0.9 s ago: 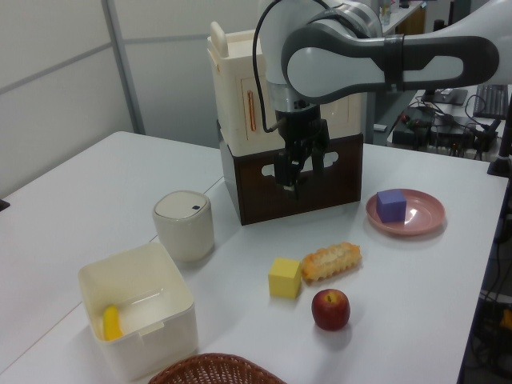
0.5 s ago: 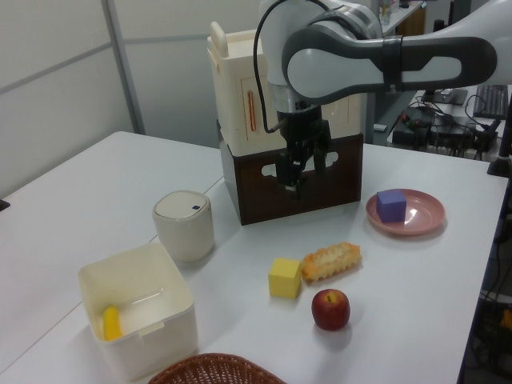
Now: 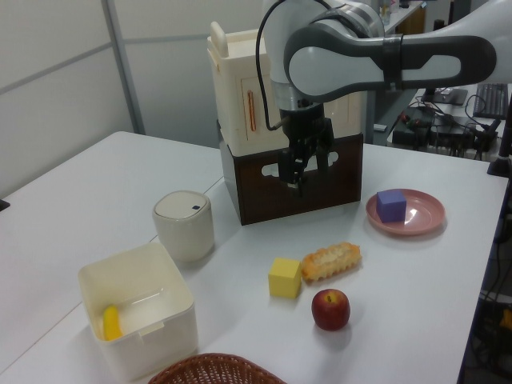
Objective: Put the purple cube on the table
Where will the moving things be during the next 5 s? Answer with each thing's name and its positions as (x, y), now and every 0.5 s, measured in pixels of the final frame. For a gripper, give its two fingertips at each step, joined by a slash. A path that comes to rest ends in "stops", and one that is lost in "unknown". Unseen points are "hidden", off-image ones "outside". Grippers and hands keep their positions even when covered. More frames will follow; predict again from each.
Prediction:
purple cube: (391, 206) (391, 206) (391, 206) (391, 206) (391, 206) (391, 206) (391, 206) (388, 186) (352, 193) (310, 215) (292, 232)
gripper: (323, 172)/(299, 195) (336, 159)/(315, 181) (375, 136)/(357, 154) (400, 132)/(390, 149) (394, 163)/(395, 180) (396, 184)/(400, 200) (393, 197)/(396, 211) (395, 182)/(396, 193) (361, 183)/(356, 194) (319, 203)/(307, 214) (295, 201)/(271, 220)

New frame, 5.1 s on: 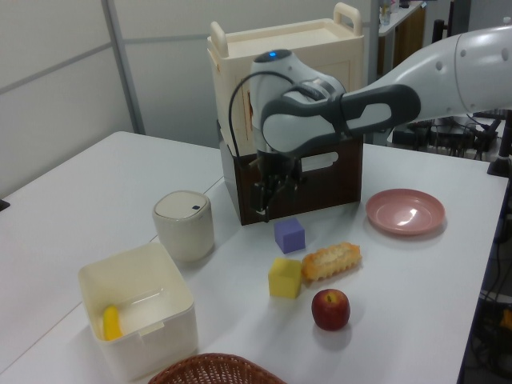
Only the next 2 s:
gripper: (290, 200)/(266, 220) (292, 192)/(270, 216) (309, 168)/(285, 191) (311, 166)/(288, 189) (313, 166)/(290, 189)

